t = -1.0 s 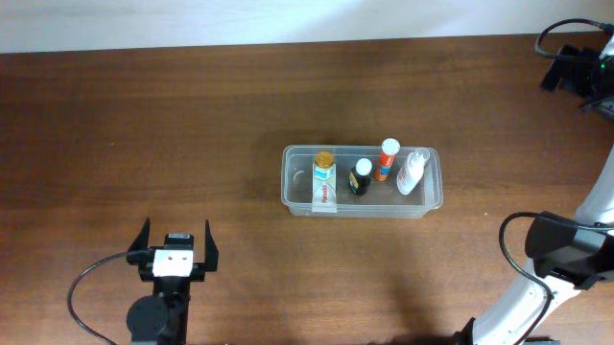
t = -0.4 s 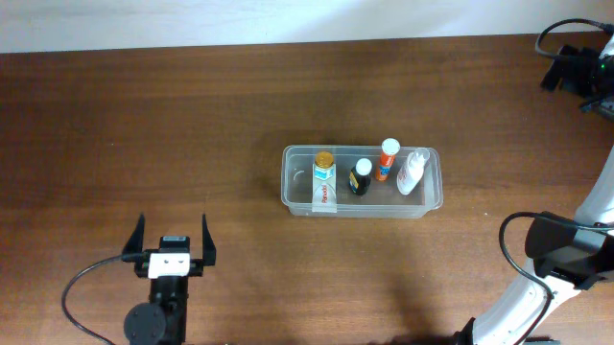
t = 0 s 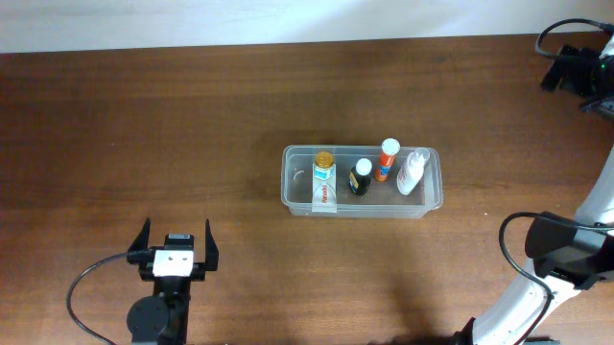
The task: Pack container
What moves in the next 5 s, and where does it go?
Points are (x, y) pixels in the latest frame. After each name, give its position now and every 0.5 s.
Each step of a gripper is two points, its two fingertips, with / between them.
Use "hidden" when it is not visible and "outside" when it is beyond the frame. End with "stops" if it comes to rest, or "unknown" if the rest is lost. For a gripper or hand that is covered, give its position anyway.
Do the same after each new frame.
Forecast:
robot's right gripper: (544, 86)/(597, 111) (544, 86)/(597, 111) (544, 86)/(597, 111) (544, 84)/(597, 109) (520, 53)/(574, 72) (449, 131)/(504, 132) (443, 190)/(496, 187) (438, 204)/(490, 202) (440, 200)/(493, 196) (431, 205)/(481, 201) (428, 210)/(477, 206)

